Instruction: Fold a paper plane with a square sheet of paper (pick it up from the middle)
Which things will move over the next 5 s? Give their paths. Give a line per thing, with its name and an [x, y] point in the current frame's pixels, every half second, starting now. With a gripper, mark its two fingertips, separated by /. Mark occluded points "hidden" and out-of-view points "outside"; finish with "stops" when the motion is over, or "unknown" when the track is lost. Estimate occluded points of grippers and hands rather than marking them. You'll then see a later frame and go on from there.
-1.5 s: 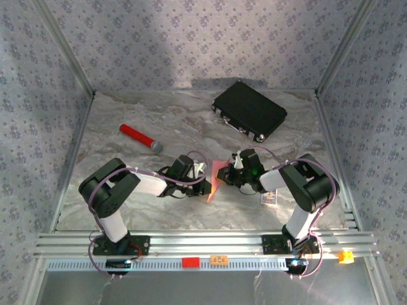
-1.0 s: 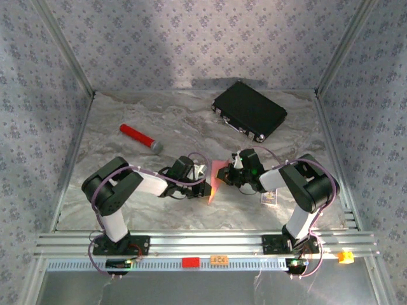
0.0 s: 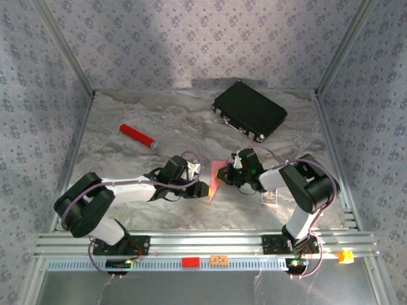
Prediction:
robot's left gripper: [207, 194]/[210, 193] [217, 185]/[219, 185] [217, 190]/[218, 190] [218, 193]/[219, 193] [219, 196]/[220, 196] [219, 198]/[220, 198] [218, 205]/[218, 205] [209, 207]/[210, 207] [215, 186]/[215, 186] [219, 188]/[219, 188] [218, 192]/[218, 192]

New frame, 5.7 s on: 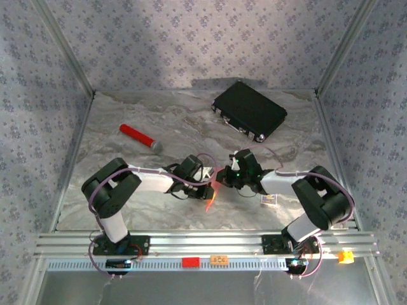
robot's left gripper: [213, 197]/[213, 197] [213, 197]/[213, 197] [213, 197]/[213, 197] [213, 196]/[213, 196] [213, 196]/[213, 196] [213, 196]/[213, 196] [212, 196]/[212, 196] [213, 194]/[214, 194] [212, 200]/[213, 201] [207, 209]/[208, 209] [208, 194]/[210, 194]
robot's right gripper: [216, 178]/[216, 179] [216, 181]/[216, 181] [224, 173]/[224, 173] [227, 169]/[227, 169] [234, 161]/[234, 162] [215, 177]/[215, 177] [216, 185]/[216, 185] stops

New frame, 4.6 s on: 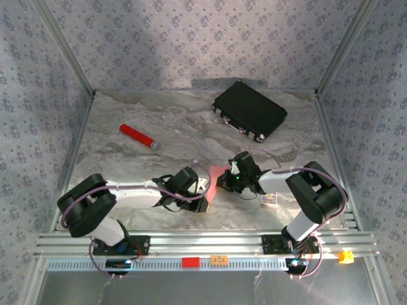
robot's left gripper: [206, 208]/[207, 209] [210, 193]/[212, 193] [211, 194]/[211, 194] [210, 195]/[210, 195] [210, 195]/[210, 195] [210, 195]/[210, 195] [210, 195]/[210, 195] [210, 195]/[210, 195] [209, 192]/[213, 192] [205, 187]/[210, 186] [207, 191]/[212, 190]
robot's right gripper: [217, 184]/[217, 185] [218, 184]/[219, 184] [218, 183]/[219, 184] [218, 181]/[219, 181] [215, 187]/[215, 187] [220, 178]/[220, 179] [228, 170]/[228, 170] [236, 162]/[236, 163] [230, 175]/[232, 177] [226, 183]/[229, 184] [225, 185]/[227, 186]

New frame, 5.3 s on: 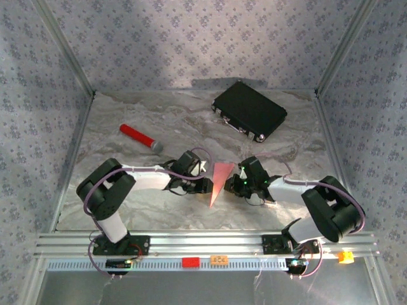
pink folded paper: [219, 178] [219, 178] [220, 178] [220, 178] [220, 178] [217, 177] [197, 173] [189, 172] stops
robot's left gripper: [207, 191]/[212, 190] [208, 191]/[212, 190] [208, 191]/[212, 190] [211, 191]/[214, 191] [214, 191]/[217, 191] [215, 191]/[215, 191] [193, 178]/[193, 178] [187, 183]/[188, 183] stops

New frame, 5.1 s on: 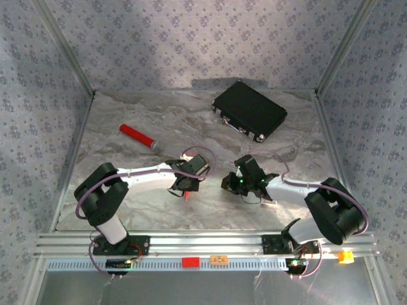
robot's left gripper: [187, 184]/[190, 184] [187, 185]/[190, 185] [187, 185]/[190, 185] [187, 185]/[193, 185] [188, 186]/[195, 185] [186, 184]/[194, 183] [172, 168]/[184, 167] [133, 165]/[150, 160] [112, 165]/[135, 157] [105, 160]/[128, 152] [104, 156]/[127, 150]
robot's right gripper: [222, 185]/[223, 186] [222, 185]/[223, 186] [222, 185]/[223, 186] [222, 185]/[223, 186] [221, 185]/[223, 186] [222, 182]/[224, 183] [239, 162]/[250, 165] [280, 152]/[298, 157] [285, 157]/[302, 162] [272, 149]/[289, 150] [273, 147]/[294, 148]

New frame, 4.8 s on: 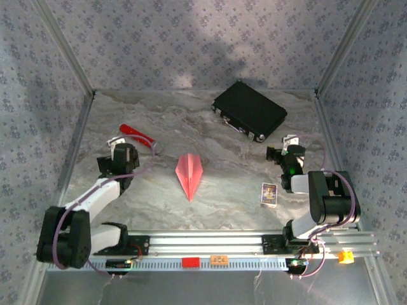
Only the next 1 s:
robot's left gripper: [105, 158]/[128, 153] [107, 153]/[128, 148] [113, 148]/[135, 145]

